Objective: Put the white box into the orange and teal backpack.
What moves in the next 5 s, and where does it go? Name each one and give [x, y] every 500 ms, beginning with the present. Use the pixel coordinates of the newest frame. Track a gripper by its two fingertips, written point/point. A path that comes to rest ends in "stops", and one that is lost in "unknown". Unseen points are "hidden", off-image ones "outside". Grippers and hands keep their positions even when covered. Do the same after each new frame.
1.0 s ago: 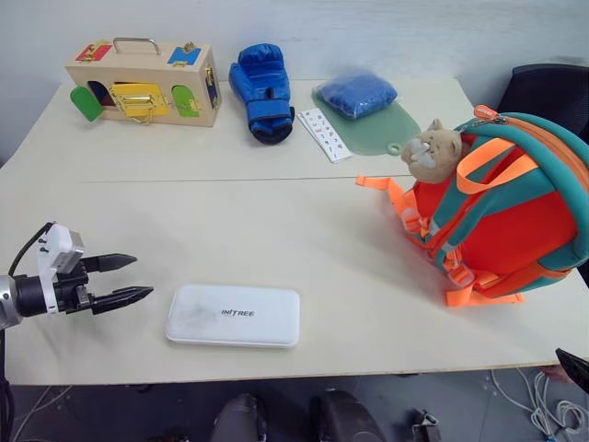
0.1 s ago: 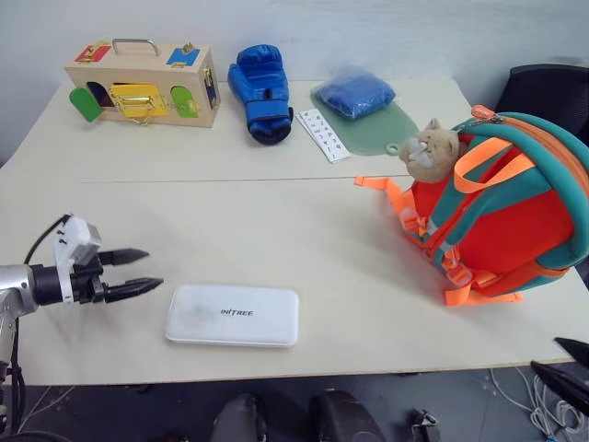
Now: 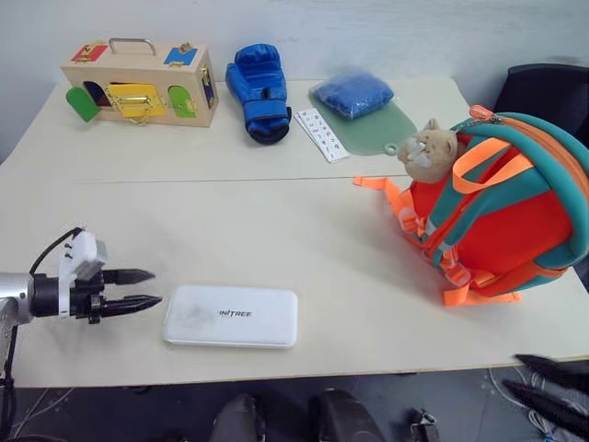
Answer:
white box: [233, 316] [236, 312] [253, 309] [294, 306] [294, 306] [295, 304] [299, 299] [294, 281] [270, 189] [261, 159] [262, 124]
orange and teal backpack: [502, 206] [502, 206] [502, 206] [502, 206] [502, 206] [504, 207] [507, 209] [509, 210] [509, 210] [506, 206] [482, 219]
beige plush keychain: [431, 154] [431, 154] [431, 154] [431, 154] [431, 154] [433, 154] [438, 156] [442, 157] [442, 157] [434, 154] [385, 202]
left gripper: [163, 299]/[156, 275] [172, 310]/[169, 306] [191, 312]/[189, 308] [230, 303]/[228, 299] [221, 308]/[217, 295] [238, 308]/[233, 300] [264, 303]/[258, 300] [279, 287]/[274, 291] [255, 204]/[252, 211] [252, 176]/[250, 183] [255, 146]/[253, 154]
right gripper: [502, 381]/[513, 355] [371, 310]/[373, 307] [343, 313]/[346, 310] [353, 298]/[356, 296] [361, 303]/[363, 300] [366, 308]/[368, 303] [372, 311]/[374, 304] [393, 319]/[401, 303] [458, 222]/[503, 218] [431, 218]/[464, 219] [391, 267]/[412, 263]

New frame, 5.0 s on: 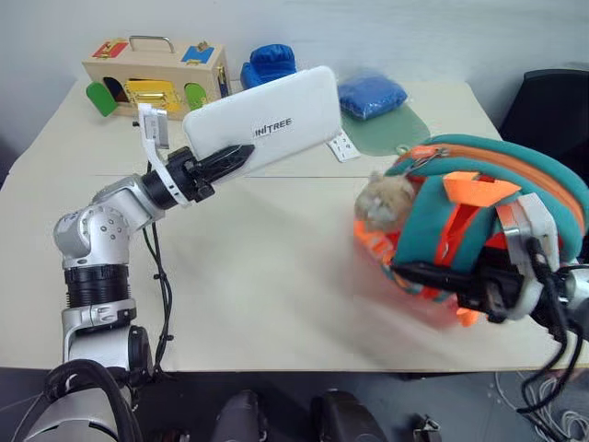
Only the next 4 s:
white box: [262, 124] [309, 137] [325, 149] [344, 183] hidden hidden hidden hidden hidden
orange and teal backpack: [482, 219] [452, 234] [449, 227] [451, 226] [442, 222] [434, 219] [428, 215] [428, 217] [419, 222]
beige plush keychain: [385, 202] [361, 223] [371, 220] [375, 223] [363, 216] [352, 210] [353, 210] [357, 209] [315, 146]
left gripper: [255, 146]/[253, 154] [282, 164]/[277, 170] [295, 169]/[290, 172] [317, 197]/[312, 196] [319, 207]/[322, 185] [321, 217]/[332, 173] [341, 240]/[353, 181] [362, 215]/[361, 187] [310, 144]/[311, 126]
right gripper: [391, 267]/[412, 263] [406, 294]/[419, 289] [429, 280]/[440, 277] [427, 277]/[438, 274] [408, 270]/[420, 267] [389, 264]/[401, 261] [376, 258]/[389, 256] [374, 259]/[387, 257] [387, 272]/[399, 271]

